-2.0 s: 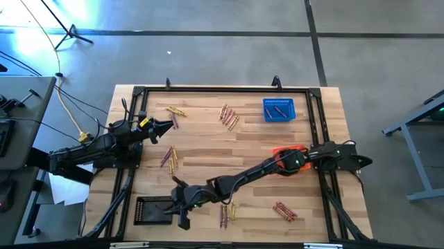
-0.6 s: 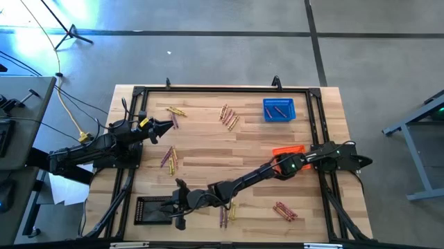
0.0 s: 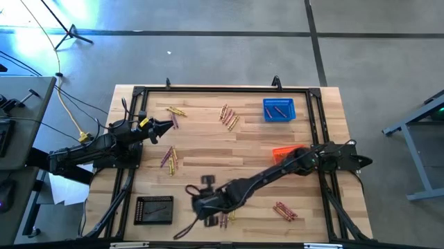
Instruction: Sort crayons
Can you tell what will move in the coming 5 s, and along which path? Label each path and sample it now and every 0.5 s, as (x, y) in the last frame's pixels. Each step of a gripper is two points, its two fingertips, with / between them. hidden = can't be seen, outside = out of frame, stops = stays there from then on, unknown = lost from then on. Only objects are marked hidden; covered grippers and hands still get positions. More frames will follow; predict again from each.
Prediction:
robot's right gripper: (200, 199)/(200, 195) (191, 201)/(190, 197) (193, 197)/(192, 193) (232, 180)/(233, 176) (251, 180)/(253, 178) (260, 191)/(262, 189) (285, 202)/(288, 199) (287, 207)/(289, 205) stops

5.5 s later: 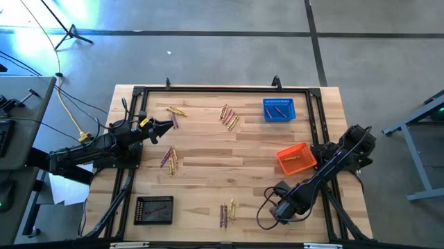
pink crayon: hidden hidden hidden (277, 158) hidden hidden hidden hidden (273, 112) stops
robot's right gripper: (284, 206)/(286, 204) (285, 204)/(285, 204) (281, 180)/(282, 180) (272, 149)/(272, 148) (275, 107)/(275, 107) (281, 99)/(281, 99) (273, 103)/(274, 102) (274, 109)/(277, 107) (271, 162)/(274, 160) (276, 206)/(279, 204) (280, 211)/(282, 209)

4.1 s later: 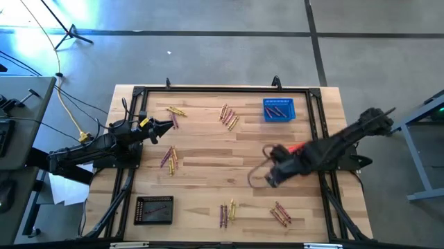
robot's right gripper: (275, 173)/(277, 171) (279, 210)/(281, 207) (280, 211)/(282, 209) (283, 207)/(286, 205) (282, 209)/(285, 207) (282, 207)/(285, 205) (281, 206)/(284, 204) (282, 203)/(285, 202) (282, 204)/(285, 203) (283, 201)/(284, 200) (280, 176)/(280, 175)

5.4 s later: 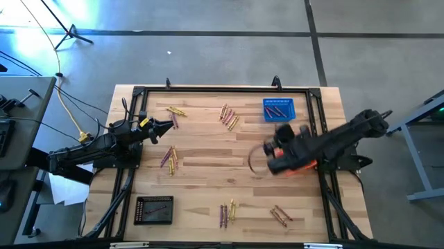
pink crayon: (284, 212) (284, 212) (284, 212) (284, 212) (284, 212) (284, 212) (284, 212) (284, 212) hidden hidden (250, 167)
robot's right gripper: (278, 128)/(278, 128) (282, 108)/(282, 107) (277, 105)/(277, 105) (274, 112)/(277, 110) (264, 173)/(267, 171) (279, 207)/(282, 204) (284, 213)/(287, 211) (284, 211)/(286, 210) (286, 210)/(286, 210) (267, 188)/(268, 188) (248, 166)/(248, 166)

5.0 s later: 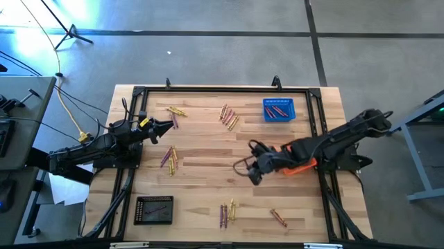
pink crayon: (250, 167) hidden (272, 111) (273, 112) (273, 112) (273, 112) (273, 112) hidden (273, 112) stops
robot's right gripper: (248, 166)/(248, 166) (257, 125)/(257, 124) (278, 105)/(278, 105) (278, 106)/(279, 106) (278, 106)/(278, 105) (275, 103)/(276, 103) (273, 107)/(276, 105) (258, 153)/(260, 150) (264, 191)/(267, 188) (274, 211)/(277, 209) (277, 215)/(280, 212)

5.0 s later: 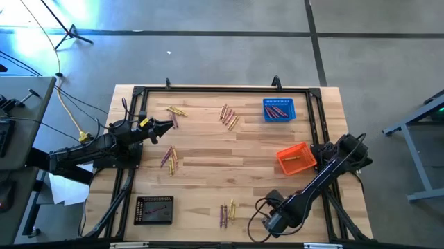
robot's right gripper: (277, 215)/(280, 212) (277, 214)/(280, 212) (276, 211)/(279, 208) (275, 210)/(278, 208) (278, 207)/(278, 207) (284, 170)/(285, 170) (293, 151)/(294, 150) (297, 154)/(299, 152) (274, 174)/(278, 171) (271, 223)/(274, 220) (277, 221)/(280, 218)

